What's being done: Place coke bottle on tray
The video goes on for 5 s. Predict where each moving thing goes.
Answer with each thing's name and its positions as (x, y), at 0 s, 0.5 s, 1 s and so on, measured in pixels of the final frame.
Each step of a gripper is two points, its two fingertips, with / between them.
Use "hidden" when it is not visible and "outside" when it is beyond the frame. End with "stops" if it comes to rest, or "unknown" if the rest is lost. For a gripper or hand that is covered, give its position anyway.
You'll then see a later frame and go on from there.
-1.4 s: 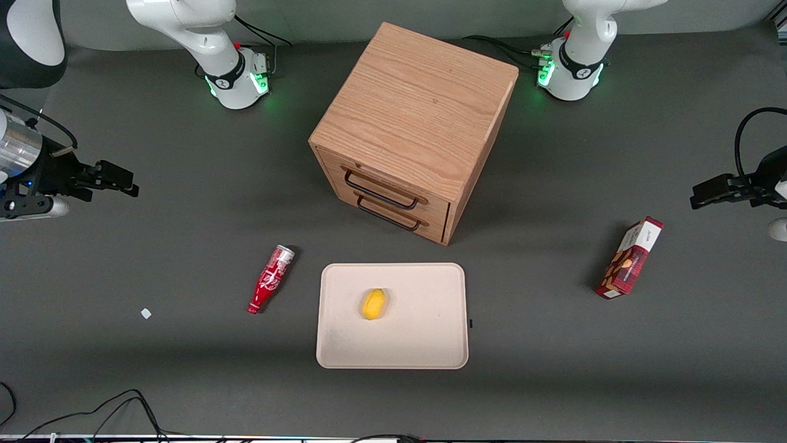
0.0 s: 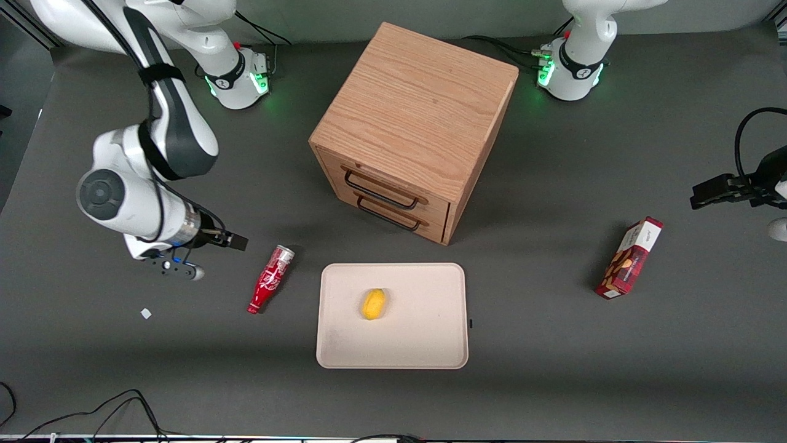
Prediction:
red coke bottle: (271, 278) (271, 278) (271, 278) (271, 278) (271, 278) (271, 278) (262, 277) (228, 262) (183, 240) (213, 249) (279, 288)
gripper: (210, 237)/(244, 246) (237, 245)/(267, 258) (252, 256)/(279, 271) (257, 261)/(285, 275) (261, 266)/(288, 279) (266, 272)/(282, 280) (262, 275)/(278, 283) (223, 253)/(242, 261) (174, 229)/(196, 237) (211, 243)/(235, 247) (296, 291)/(317, 293)

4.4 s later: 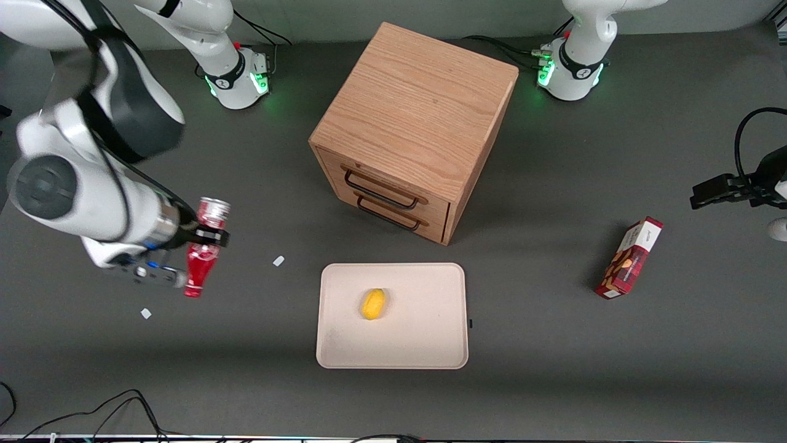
red coke bottle: (205, 245) (272, 283) (328, 316) (332, 317) (334, 317) (337, 316) stops
gripper: (202, 238)/(225, 242) (290, 287)/(312, 289) (322, 309)/(342, 309) (324, 312)/(343, 311) (325, 311)/(344, 310) (318, 313)/(349, 311) (316, 314)/(349, 312) (314, 317)/(348, 315) (261, 307)/(298, 310) (180, 266)/(220, 266) (138, 219)/(181, 217)

